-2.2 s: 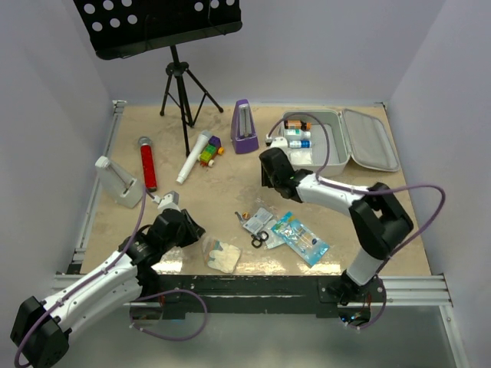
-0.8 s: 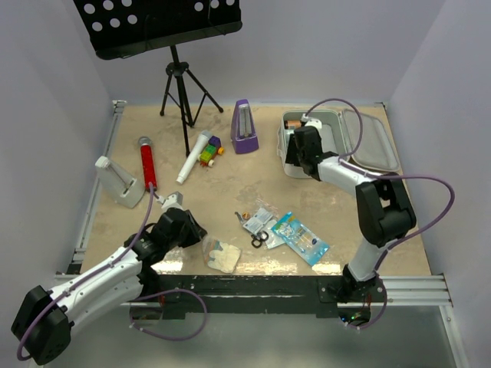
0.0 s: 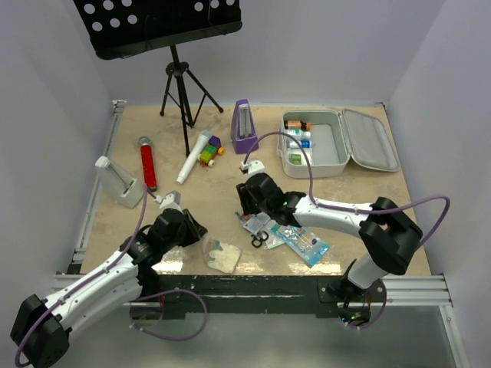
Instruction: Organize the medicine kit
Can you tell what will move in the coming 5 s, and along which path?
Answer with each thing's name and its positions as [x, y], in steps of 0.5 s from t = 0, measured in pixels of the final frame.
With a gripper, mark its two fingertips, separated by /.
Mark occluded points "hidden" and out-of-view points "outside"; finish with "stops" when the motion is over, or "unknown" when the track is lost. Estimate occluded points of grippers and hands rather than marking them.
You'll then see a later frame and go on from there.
clear bag of wipe sachets: [259, 219] [257, 221] [258, 222] hidden hidden hidden [224, 208] [217, 208] stops
robot's right gripper: [243, 202]/[254, 197] [242, 209]/[252, 206] [246, 214]/[258, 210] [241, 219]/[256, 213] [248, 227]/[254, 224] [235, 210]/[235, 210] [217, 201]/[230, 197] [254, 213]/[263, 211] [246, 215]/[257, 213] [245, 218]/[254, 216] [246, 216]/[251, 215]

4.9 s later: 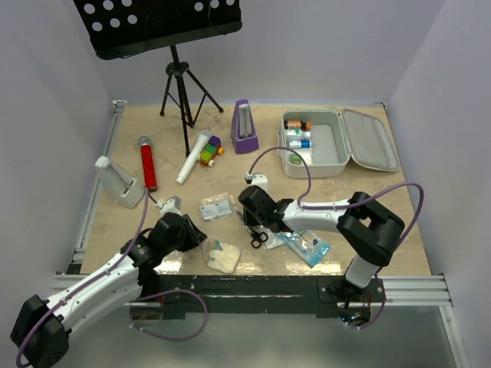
grey medicine case with lid: [338, 142] [338, 142] [338, 142] [338, 142] [338, 142] [338, 142] [338, 142] [338, 142] [338, 142] [325, 156] [320, 163]
robot's right gripper: [245, 216]/[251, 215] [252, 208]/[256, 208] [248, 215]/[260, 212] [248, 218]/[260, 214] [248, 217]/[257, 214] [248, 217]/[255, 215] [284, 155]/[291, 155] [296, 150]/[302, 151] [291, 153]/[302, 155] [273, 168]/[285, 168] [268, 186]/[279, 186]

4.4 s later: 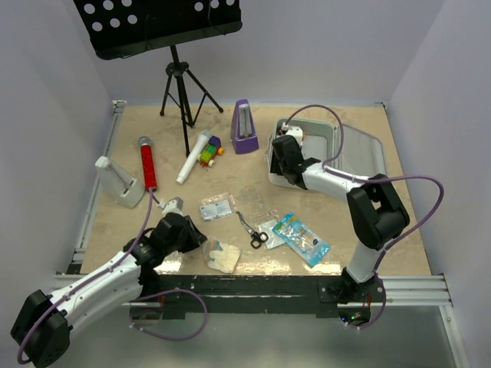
grey medicine case with lid: [325, 155] [321, 162] [317, 169] stops
blue plastic packet: [302, 239] [302, 239] [302, 239] [296, 236] [287, 240] [289, 217] [301, 188] [309, 167] [307, 168] stops
clear bag of white gauze: [271, 231] [271, 231] [271, 231] [266, 230] [262, 227] stops
robot's right gripper: [275, 165]/[287, 166] [269, 183]/[280, 183] [269, 201]/[284, 202] [278, 230]/[291, 233] [275, 228]/[275, 228] [273, 196]/[273, 196] [302, 154]/[303, 154] [298, 150]/[304, 151] [303, 156]/[306, 157] [303, 172]/[304, 173] [303, 164]/[309, 165]

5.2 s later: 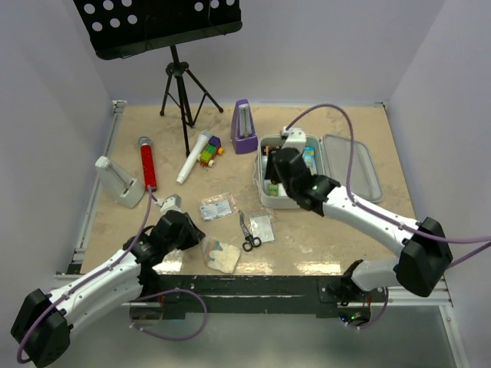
robot's right gripper: [269, 165]/[283, 165] [239, 228]/[253, 223] [233, 229]/[245, 225] [235, 230]/[248, 225] [238, 225]/[250, 220] [236, 225]/[246, 220] [239, 224]/[248, 219] [239, 226]/[246, 221] [240, 225]/[246, 222] [238, 228]/[244, 225] [240, 227]/[243, 226]

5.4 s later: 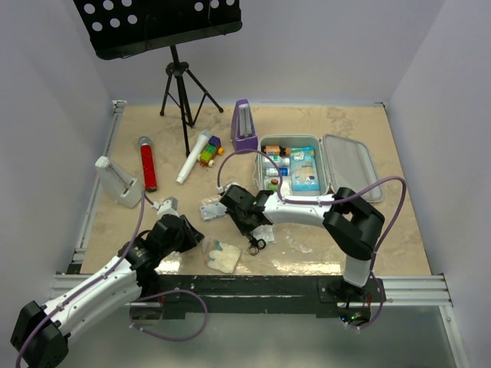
black-handled scissors: [251, 235] [250, 229] [275, 179] [293, 170] [299, 170] [299, 174] stops
robot's left gripper: [198, 237]/[202, 236] [198, 237]/[202, 235] [198, 236]/[202, 234] [199, 234]/[203, 233] [198, 235]/[203, 234] [198, 235]/[202, 233] [196, 227]/[200, 225] [187, 226]/[192, 224] stops
robot's right gripper: [243, 230]/[246, 228] [242, 222]/[245, 221] [268, 172]/[271, 171] [293, 159]/[296, 159] [299, 161]/[302, 160] [291, 155]/[304, 154] [243, 225]/[253, 220] [214, 256]/[225, 249] [221, 255]/[223, 253] [219, 256]/[233, 247] [220, 258]/[230, 251]

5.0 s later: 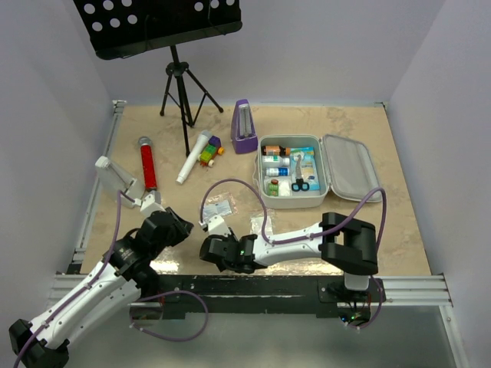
bag of cream gloves: hidden hidden [296, 159] [301, 169] [305, 177] [306, 183] stops
robot's right gripper: [220, 258]/[230, 251] [227, 254]/[228, 254] [278, 160]/[279, 160] [303, 168]/[303, 168] [305, 182]/[306, 182] [302, 188]/[303, 188] [302, 193]/[311, 193] [272, 163]/[290, 163] [214, 211]/[228, 205] [212, 209]/[222, 205] [218, 209]/[219, 209]

